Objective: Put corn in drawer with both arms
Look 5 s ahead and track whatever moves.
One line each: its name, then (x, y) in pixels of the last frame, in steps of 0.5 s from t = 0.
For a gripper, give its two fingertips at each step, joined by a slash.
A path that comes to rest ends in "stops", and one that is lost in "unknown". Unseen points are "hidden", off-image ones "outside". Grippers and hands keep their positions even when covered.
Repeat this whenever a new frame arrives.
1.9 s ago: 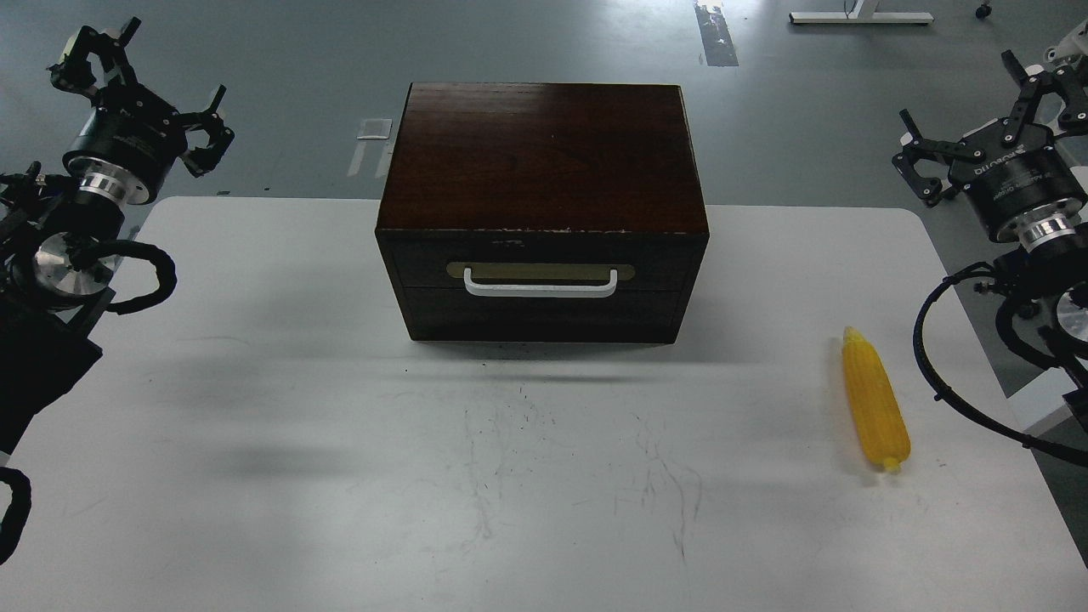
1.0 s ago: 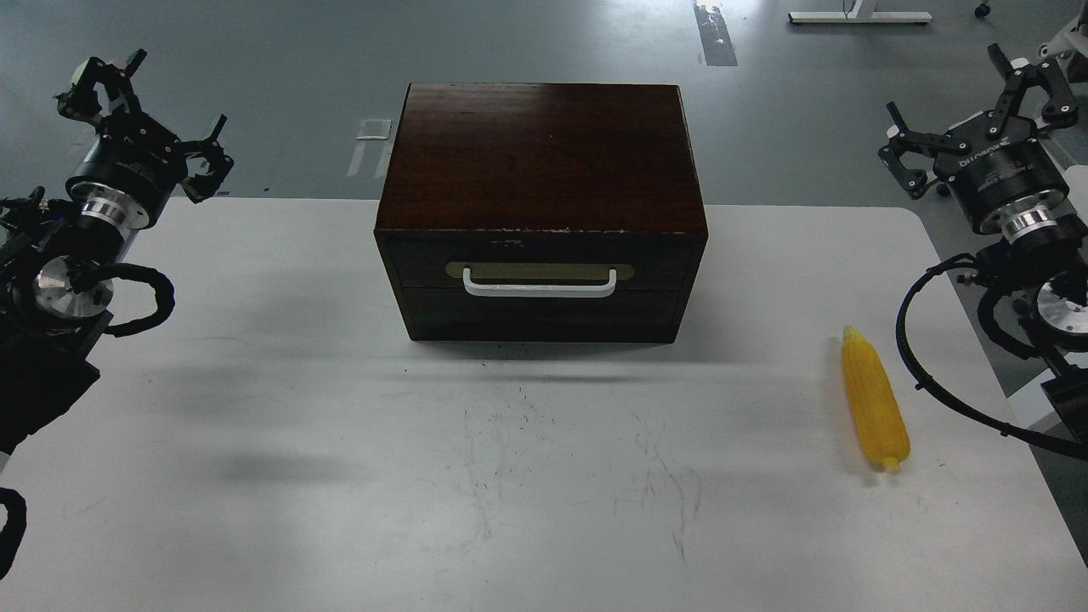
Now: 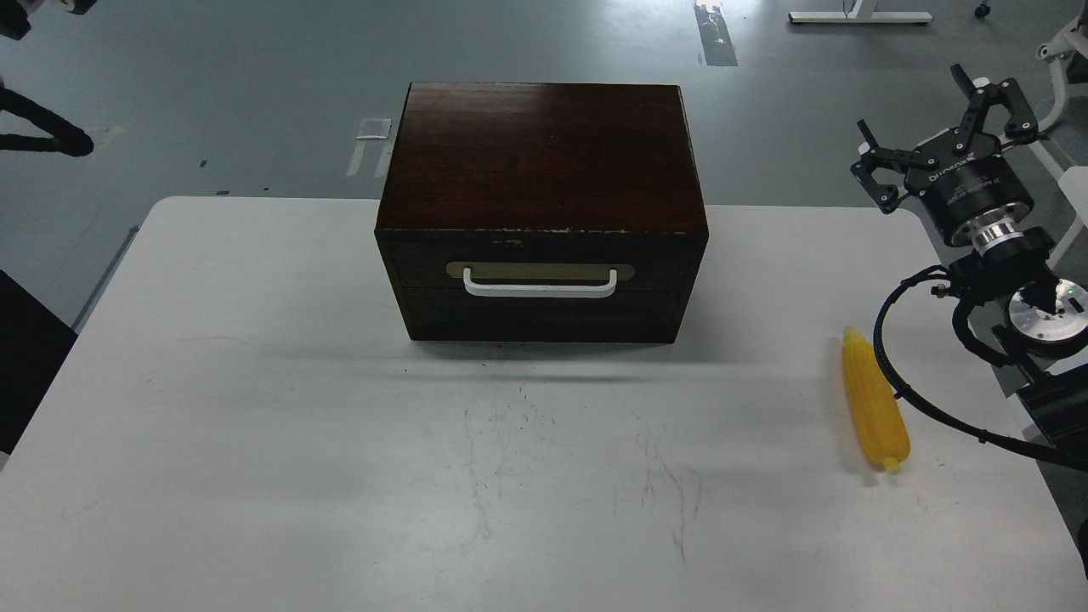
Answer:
dark wooden drawer with white handle: (541, 264) (541, 264) (541, 264) (541, 264) (541, 264) (541, 264) (541, 264) (541, 264) (541, 272) (541, 285) (542, 301)
robot's left gripper: outside (563, 27)/(516, 19) (569, 317)/(552, 263) (547, 333)/(538, 277) (540, 339)/(532, 284) (544, 337)/(536, 282) (536, 323)/(527, 269) (529, 338)/(522, 292) (529, 348)/(525, 314) (550, 381)/(549, 345) (562, 411)/(565, 373)
robot's right gripper: (954, 69)/(867, 119) (952, 67)/(865, 117) (952, 62)/(864, 113) (953, 63)/(866, 114) (954, 56)/(865, 108) (954, 56)/(866, 107) (955, 52)/(866, 104) (956, 38)/(866, 91) (958, 37)/(867, 90) (959, 37)/(868, 90) (973, 35)/(881, 89)

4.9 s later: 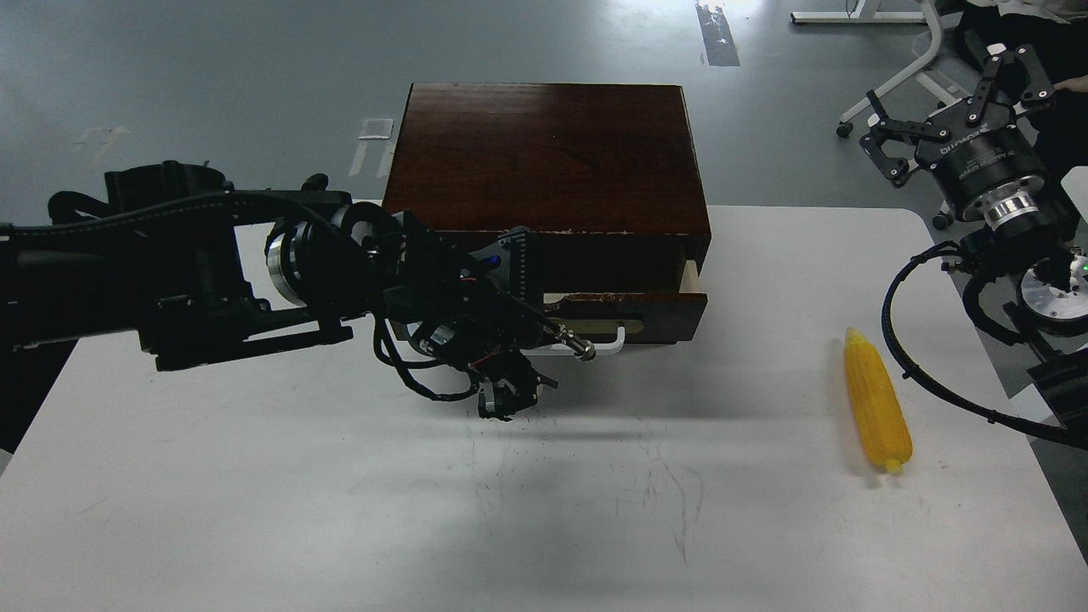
yellow corn cob: (876, 400) (876, 400) (876, 400) (876, 400) (876, 400) (876, 400) (876, 400) (876, 400) (876, 400) (868, 382) (832, 285)
robot's left gripper: (561, 408)/(563, 370) (575, 418)/(579, 380) (571, 425)/(579, 349) (596, 389)/(603, 297) (605, 121)/(556, 142) outside outside outside/(288, 17) outside/(265, 15) stops
robot's right gripper: (970, 36)/(878, 90) (982, 34)/(889, 88) (994, 35)/(900, 91) (1016, 28)/(920, 88) (942, 72)/(912, 155) (894, 148)/(930, 201) (888, 256)/(954, 266) (859, 318)/(921, 325) (865, 362)/(907, 367) (839, 367)/(851, 368) (826, 221)/(833, 223)

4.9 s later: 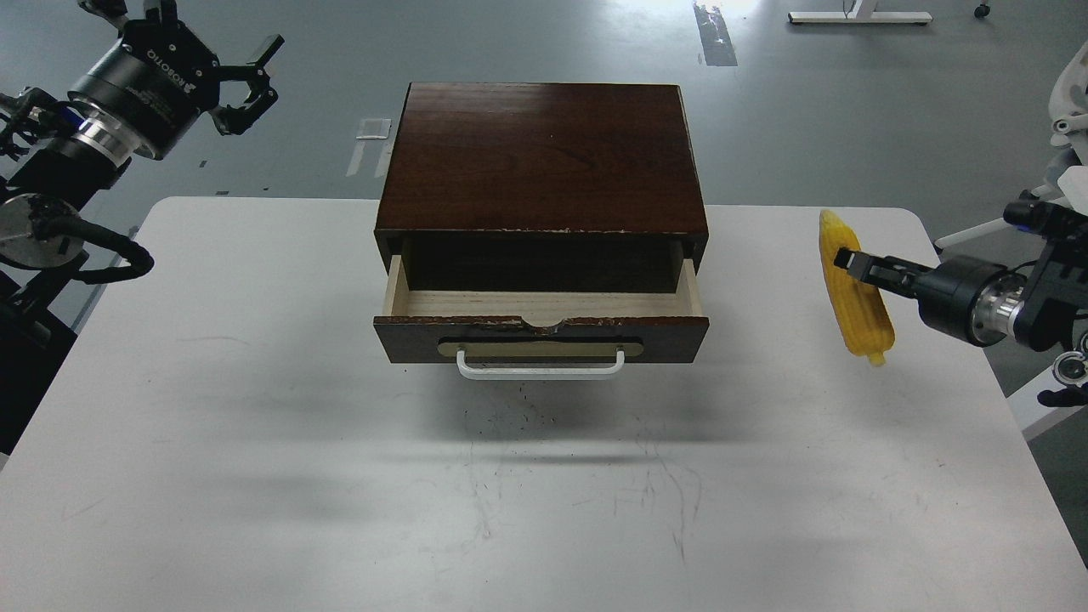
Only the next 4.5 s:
yellow corn cob: (855, 287) (726, 272) (596, 257) (550, 280) (552, 304) stops
robot's left gripper: outside/(263, 24) outside/(256, 20) outside/(237, 16) outside/(237, 16) outside/(235, 15) outside/(225, 3) outside outside outside/(235, 27) outside/(237, 54)
robot's right gripper: (841, 266)/(848, 268) (673, 89)/(680, 86) (519, 238)/(522, 230) (524, 283)/(537, 237) (522, 289)/(540, 227) outside outside outside outside/(909, 51) (1036, 38)/(933, 89)

